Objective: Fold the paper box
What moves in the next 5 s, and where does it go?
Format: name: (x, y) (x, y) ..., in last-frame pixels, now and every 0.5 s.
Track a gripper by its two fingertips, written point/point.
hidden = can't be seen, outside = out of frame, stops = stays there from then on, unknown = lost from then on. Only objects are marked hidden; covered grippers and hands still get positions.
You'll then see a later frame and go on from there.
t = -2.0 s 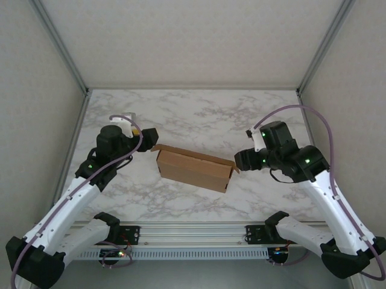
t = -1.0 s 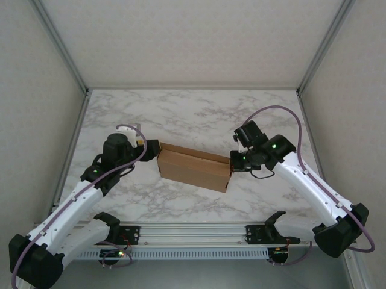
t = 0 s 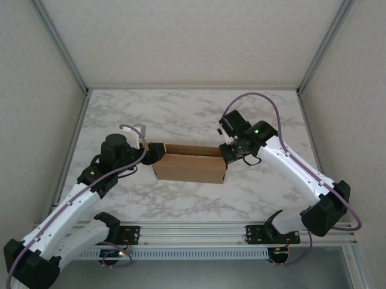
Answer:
brown cardboard box: (189, 163) (185, 162) (183, 161) (183, 161) (185, 158) (187, 154) stops
robot's left gripper: (151, 143)/(164, 144) (137, 134)/(150, 134) (168, 150)/(168, 150) (185, 175)/(185, 175) (184, 159)/(184, 159) (188, 152)/(188, 152) (190, 151)/(190, 151) (192, 150)/(192, 150) (185, 154)/(185, 154) (191, 168)/(191, 168) (207, 168)/(207, 168)
robot's right gripper: (229, 154)/(229, 154) (224, 152)/(224, 152) (223, 152)/(223, 152) (223, 152)/(223, 152) (223, 161)/(223, 161) (220, 165)/(220, 165) (218, 162)/(218, 162) (211, 163)/(220, 162) (201, 147)/(217, 142) (193, 131)/(195, 131) (173, 142)/(176, 143)

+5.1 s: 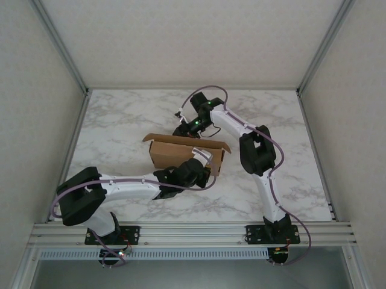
robot's left gripper: (208, 167)/(208, 167) (214, 164)/(215, 164) (212, 160)/(214, 161) (191, 139)/(197, 141) (141, 129)/(155, 130) (142, 139)/(153, 139) (143, 142)/(151, 142) (149, 144)/(154, 143) stops
robot's right gripper: (173, 143)/(176, 144) (171, 142)/(175, 144) (179, 127)/(187, 127) (215, 111)/(225, 110) (226, 138)/(238, 131) (224, 142)/(233, 137) (225, 143)/(230, 141) (226, 142)/(227, 142) (224, 142)/(224, 142) stops

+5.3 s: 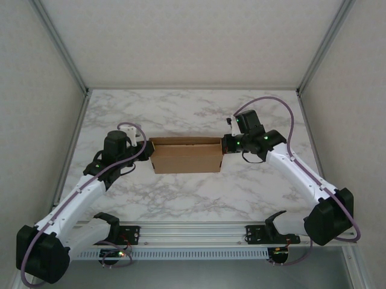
brown cardboard box: (187, 155) (186, 156) (185, 156) (186, 157) (187, 159) (188, 161) stops
robot's left gripper: (151, 144)/(152, 144) (148, 146)/(149, 145) (147, 145)/(148, 145) (147, 145)/(147, 145) (148, 145)/(148, 145) (150, 152)/(150, 152) (151, 154)/(152, 154) stops
robot's right gripper: (224, 144)/(224, 144) (223, 145)/(223, 145) (223, 145)/(223, 145) (223, 145)/(223, 145) (223, 145)/(223, 145) (226, 149)/(226, 149) (226, 151)/(226, 151) (225, 158)/(234, 156) (225, 151)/(233, 149) (217, 142)/(217, 142) (218, 150)/(218, 150)

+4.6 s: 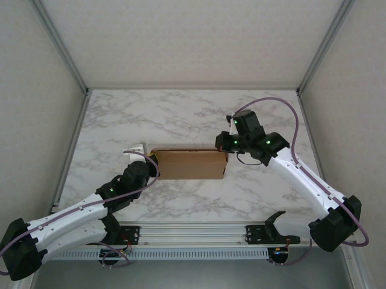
robot's left gripper: (153, 154)/(153, 154) (151, 155)/(155, 155) (147, 160)/(158, 160) (143, 149)/(156, 148) (150, 153)/(159, 150) (150, 160)/(157, 156) (151, 164)/(155, 161) (151, 162)/(154, 159) (150, 162)/(154, 159) (142, 154)/(147, 151) (152, 154)/(159, 151)
robot's right gripper: (217, 143)/(217, 143) (218, 151)/(218, 151) (219, 151)/(219, 151) (221, 153)/(221, 153) (221, 154)/(221, 154) (221, 154)/(221, 154) (221, 156)/(221, 156) (224, 152)/(229, 153) stops

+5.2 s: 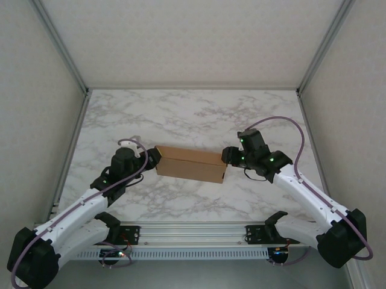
brown cardboard box: (191, 164) (192, 165) (194, 166) (195, 169) (197, 174) (199, 176) (200, 171) (199, 158) (198, 145) (198, 142) (197, 142)
robot's left gripper: (153, 153)/(159, 151) (154, 153)/(160, 151) (154, 152)/(159, 150) (156, 166)/(159, 164) (159, 175)/(162, 172) (160, 187)/(167, 183) (158, 173)/(167, 169) (166, 165)/(173, 162) (167, 142)/(176, 138) (163, 132)/(180, 126) (115, 108)/(138, 103)
robot's right gripper: (224, 155)/(233, 157) (221, 161)/(232, 164) (222, 160)/(227, 162) (227, 170)/(231, 170) (230, 180)/(234, 180) (231, 190)/(240, 191) (229, 187)/(238, 189) (226, 172)/(233, 173) (223, 150)/(231, 152) (219, 141)/(236, 145) (237, 116)/(260, 116)

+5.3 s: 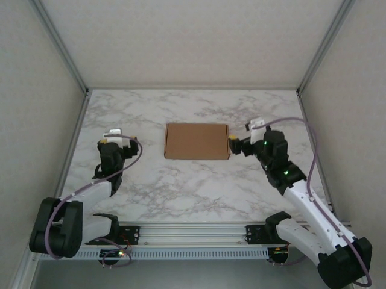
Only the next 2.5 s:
robot's left gripper: (109, 139)/(131, 137) (104, 144)/(125, 140) (102, 140)/(123, 135) stops
robot's right gripper: (232, 135)/(254, 127) (248, 147)/(270, 144) (250, 142)/(270, 142) stops

